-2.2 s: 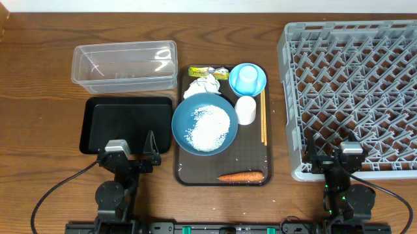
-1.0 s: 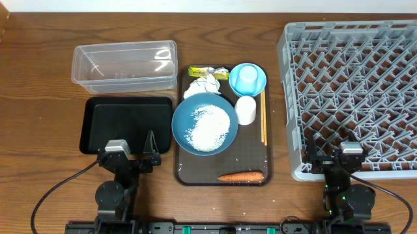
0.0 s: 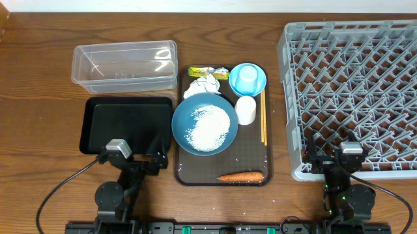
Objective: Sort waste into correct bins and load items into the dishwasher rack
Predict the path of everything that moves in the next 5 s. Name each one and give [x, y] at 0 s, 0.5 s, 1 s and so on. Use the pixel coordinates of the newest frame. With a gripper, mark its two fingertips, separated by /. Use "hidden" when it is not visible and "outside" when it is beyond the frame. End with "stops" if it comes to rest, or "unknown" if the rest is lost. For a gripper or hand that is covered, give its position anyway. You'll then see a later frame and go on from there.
robot's left gripper: [137, 135]/[162, 134] [170, 147]/[183, 149] [137, 152]/[165, 138] [162, 144]/[195, 140] [191, 134]/[224, 140] [207, 137]/[235, 151] [213, 132]/[240, 148] [216, 138]/[235, 150] [224, 143]/[234, 151] [227, 144]/[227, 145] [229, 140]/[230, 140]

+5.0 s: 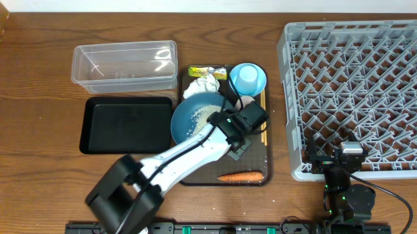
dark blue plate: [204, 124] [193, 106] [163, 90] [146, 98] [140, 98] [130, 96] [129, 101] [129, 107] [129, 111] [134, 114] [156, 132]
pile of white rice: [208, 127] [194, 112] [159, 103] [146, 116] [138, 121] [128, 131] stops
robot's left gripper: [229, 140]/[230, 141] [223, 125]/[224, 125] [186, 96]/[187, 96] [170, 87]/[171, 86] [148, 79]/[149, 79] [128, 76]/[128, 76] [117, 84]/[117, 83] [116, 92]/[115, 91] [115, 92]/[115, 92] [125, 99]/[125, 99] [173, 126]/[173, 126]

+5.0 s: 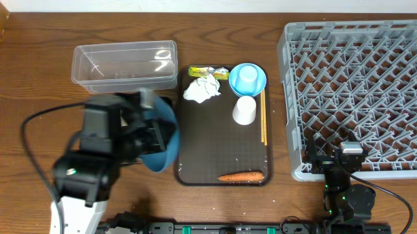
dark blue plate: [157, 133] [185, 130] [205, 126] [209, 132] [209, 131] [209, 131] [208, 129] stops
robot's left gripper: [176, 127]/[177, 127] [227, 137]/[227, 137] [235, 128]/[236, 128] [225, 132]/[240, 134] [218, 153]/[237, 159] [224, 179]/[225, 179] [223, 165]/[223, 165] [222, 161]/[231, 162] [232, 175]/[245, 188] [233, 166]/[246, 181] [235, 166]/[247, 183]

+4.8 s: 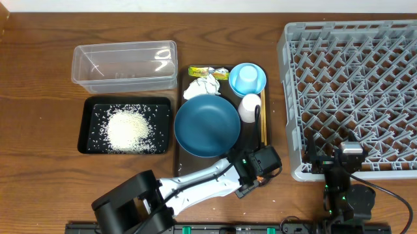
robot's left gripper: [232, 167]/[245, 184] [235, 167]/[247, 184] [235, 172]/[243, 183] [246, 163]/[255, 176] [237, 176]/[246, 189] [240, 177]/[248, 191] [236, 174]/[244, 188] [240, 170]/[250, 185] [240, 172]/[249, 186] [240, 169]/[249, 183] [241, 168]/[250, 182]

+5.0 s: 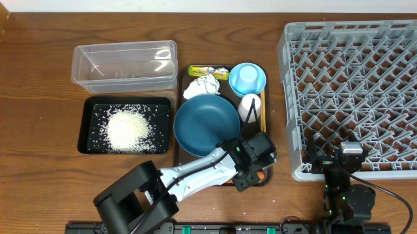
orange carrot: [243, 179] [243, 178] [243, 176] hidden hidden hidden [138, 112] [143, 120] [144, 122] [144, 122] hidden
robot's left gripper: [241, 168]/[250, 182] [240, 169]/[249, 183] [241, 165]/[248, 177] [241, 165]/[246, 173] [241, 162]/[247, 169] [189, 104]/[198, 106] [131, 101]/[138, 96] [133, 109]/[140, 101] [125, 106]/[139, 93] [119, 128]/[141, 111] [162, 132]/[186, 126]

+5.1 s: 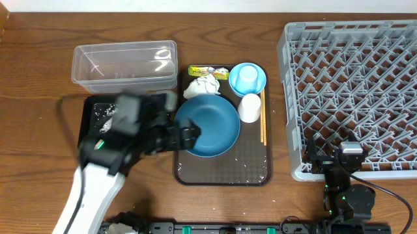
crumpled white napkin: [201, 89] [201, 89] [201, 89] [201, 89] [201, 89] [199, 89] [196, 86] hidden hidden hidden [148, 75]
robot's left gripper: [174, 134]/[200, 130] [193, 90]/[221, 91] [196, 74]/[222, 79] [191, 79]/[215, 83] [196, 89]/[212, 91] [201, 90]/[202, 90] [199, 80]/[199, 80] [161, 40]/[162, 40] [129, 51]/[152, 44] [180, 58]/[203, 55] [196, 83]/[216, 83]

